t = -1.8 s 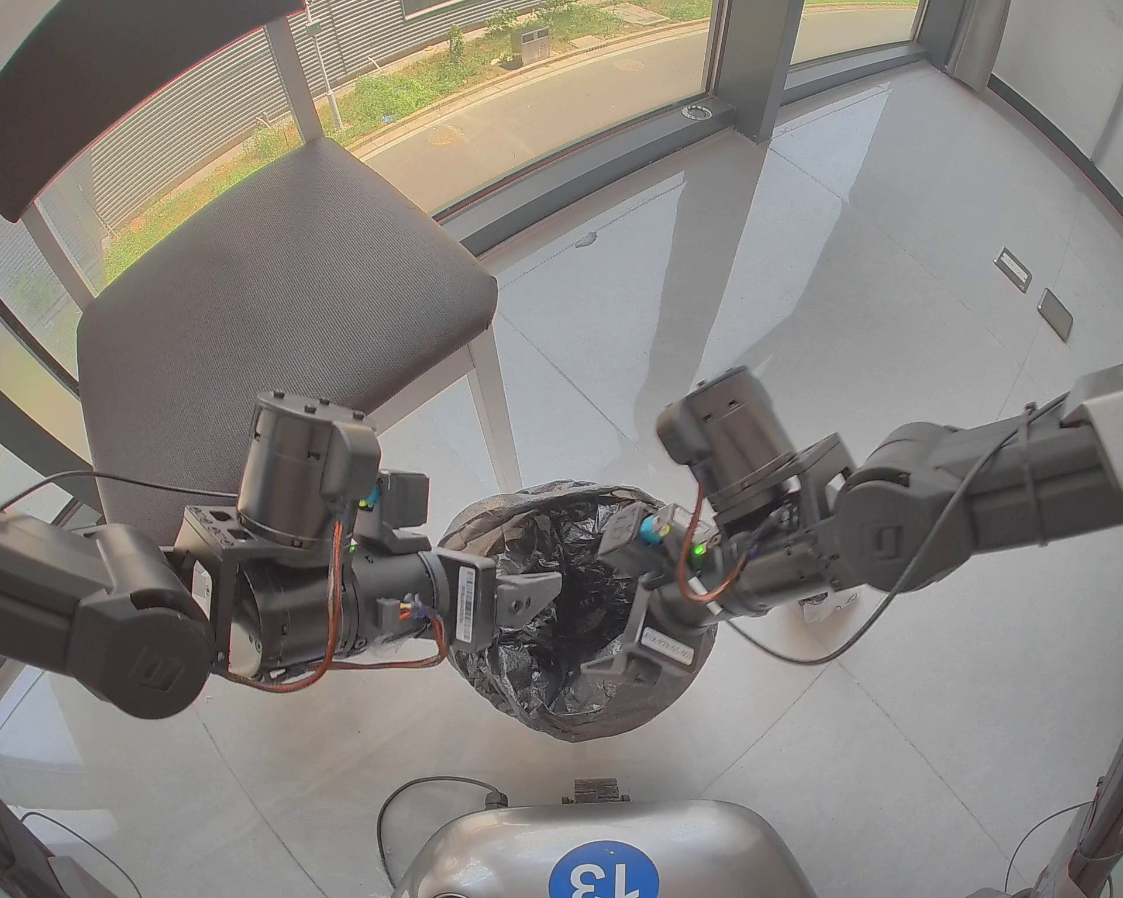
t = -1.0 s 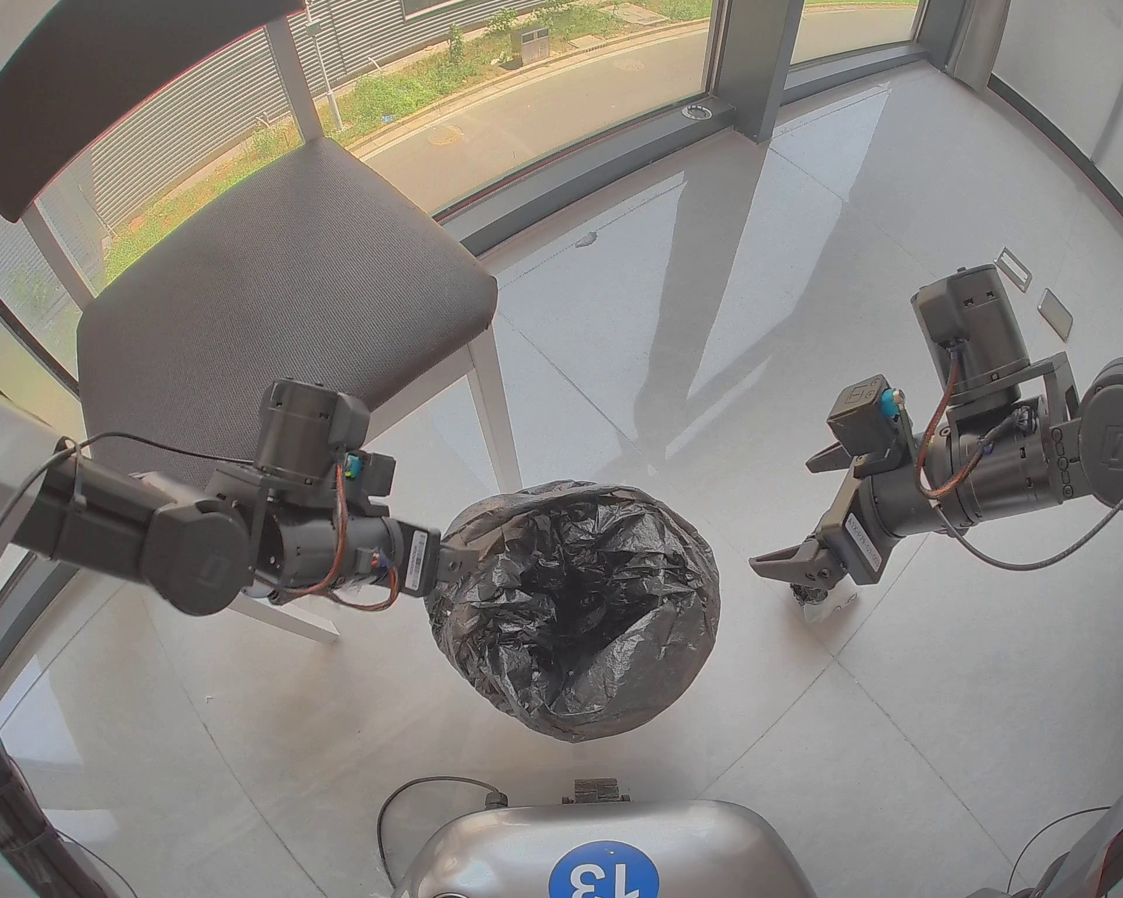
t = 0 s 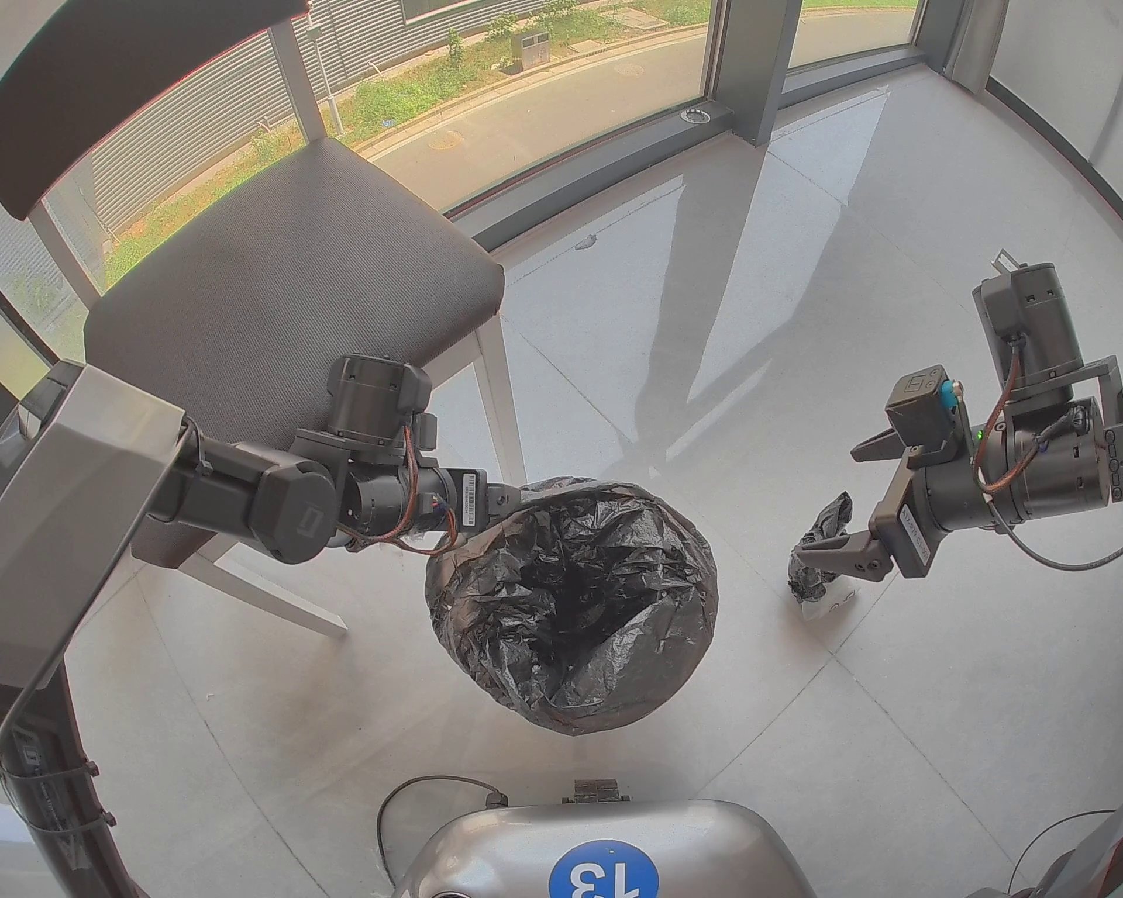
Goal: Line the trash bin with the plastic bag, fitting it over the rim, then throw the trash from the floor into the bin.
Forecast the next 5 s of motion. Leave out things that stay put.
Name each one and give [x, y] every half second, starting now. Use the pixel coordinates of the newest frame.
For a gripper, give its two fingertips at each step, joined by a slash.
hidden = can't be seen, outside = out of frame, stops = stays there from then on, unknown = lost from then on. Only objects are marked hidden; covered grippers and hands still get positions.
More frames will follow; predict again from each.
robot's left gripper: [420, 514]/[505, 519] [435, 554]/[522, 566] [416, 539]/[502, 547] [405, 500]/[493, 505] [425, 530]/[523, 546] [464, 544]/[561, 562] [493, 534]/[585, 549] [483, 520]/[569, 530] [493, 504]/[580, 512] [495, 484]/[592, 496] [488, 500]/[594, 537]
robot's right gripper: [800, 546]/[856, 456] [807, 540]/[862, 451] [812, 537]/[866, 447] [814, 539]/[868, 449] [801, 545]/[854, 456] [801, 543]/[853, 452] [810, 532]/[862, 439] [818, 527]/[868, 432] [821, 536]/[871, 441] [839, 558]/[889, 467] [914, 593]/[962, 515]

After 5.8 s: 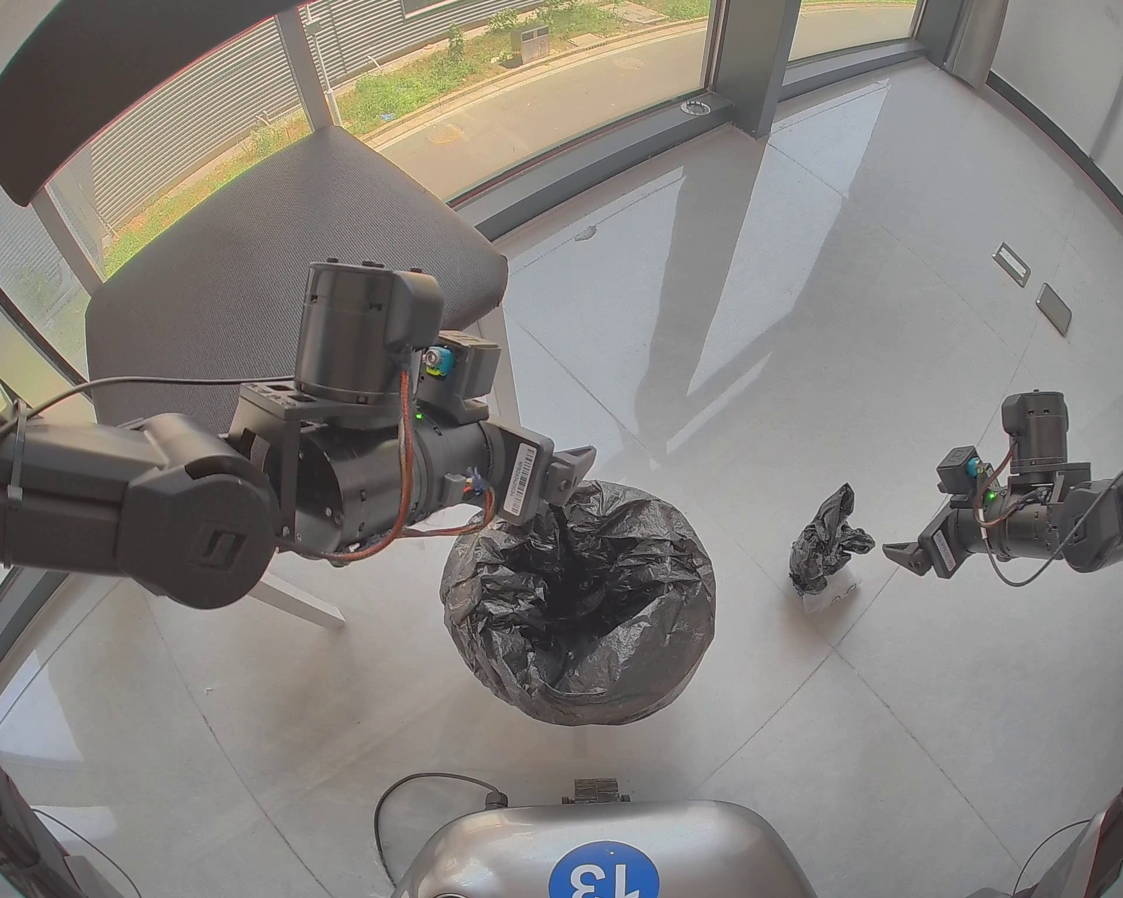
crumpled black plastic trash: [825, 552] [825, 552] [825, 552] [825, 557] [844, 519] [821, 489] [762, 483] [694, 494] [592, 569] [579, 603] [579, 612]
robot's left gripper: [479, 413]/[589, 462] [469, 411]/[578, 467] [447, 402]/[556, 454] [435, 387]/[545, 435] [441, 397]/[549, 444] [479, 417]/[591, 479] [443, 376]/[547, 456] [380, 353]/[482, 432] [362, 332]/[467, 404] [357, 330]/[461, 401] [349, 336]/[452, 407]
robot's right gripper: [887, 545]/[940, 489] [858, 503]/[909, 457] [806, 514]/[857, 472] [800, 525]/[825, 503] [836, 494]/[838, 492] [868, 368]/[871, 365] [801, 349]/[804, 346] [652, 427]/[655, 423] [543, 510]/[546, 506] [564, 567]/[566, 563] [531, 604]/[576, 539]

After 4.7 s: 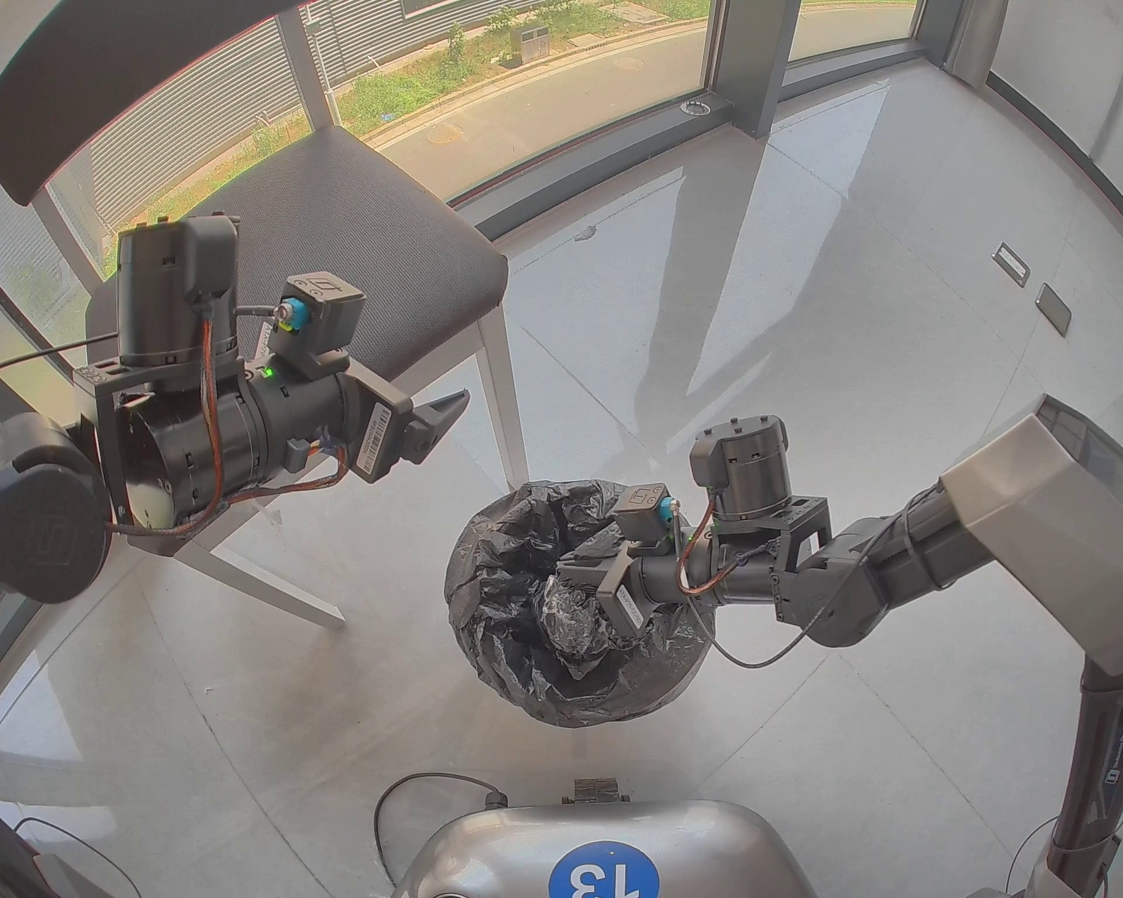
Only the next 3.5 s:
robot's left gripper: [359, 333]/[463, 405] [345, 341]/[448, 410] [341, 368]/[445, 446] [256, 477]/[355, 575] [14, 542]/[99, 643] outside/[4, 803] outside/[69, 843] [76, 758]/[165, 823]
robot's right gripper: [561, 567]/[564, 563] [533, 592]/[585, 518] [654, 488]/[728, 423] [919, 514]/[988, 445] [1088, 622]/outside [1059, 756]/outside [1062, 764]/outside [1077, 740]/outside

